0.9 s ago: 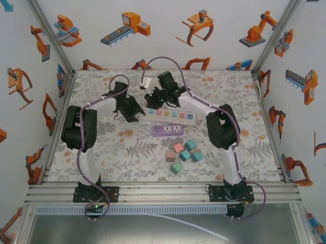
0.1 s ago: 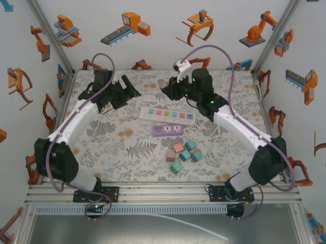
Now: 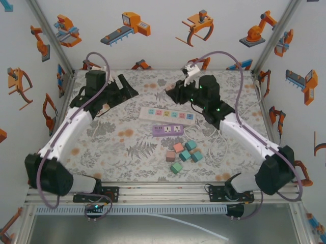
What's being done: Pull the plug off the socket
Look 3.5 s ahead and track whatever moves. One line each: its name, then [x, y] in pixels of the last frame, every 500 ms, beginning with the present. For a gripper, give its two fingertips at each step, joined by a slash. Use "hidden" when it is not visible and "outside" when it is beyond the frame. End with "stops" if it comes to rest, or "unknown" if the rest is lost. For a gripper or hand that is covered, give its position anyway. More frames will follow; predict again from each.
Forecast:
brownish-pink cube plug: [170, 89] [168, 109] [165, 129] [165, 142] [166, 147] stops
robot's left gripper: [121, 92]/[133, 86] [123, 108]/[135, 120] [131, 129]/[135, 151] [133, 130]/[138, 152] [134, 133]/[139, 154] [133, 129]/[140, 148] [109, 112]/[128, 122] [83, 123]/[102, 119]
robot's right gripper: [169, 83]/[173, 81] [178, 102]/[182, 102] [164, 122]/[168, 123] [163, 136]/[167, 137] [162, 138]/[169, 138] [169, 127]/[177, 126] [213, 108]/[233, 110] [231, 122]/[249, 127]

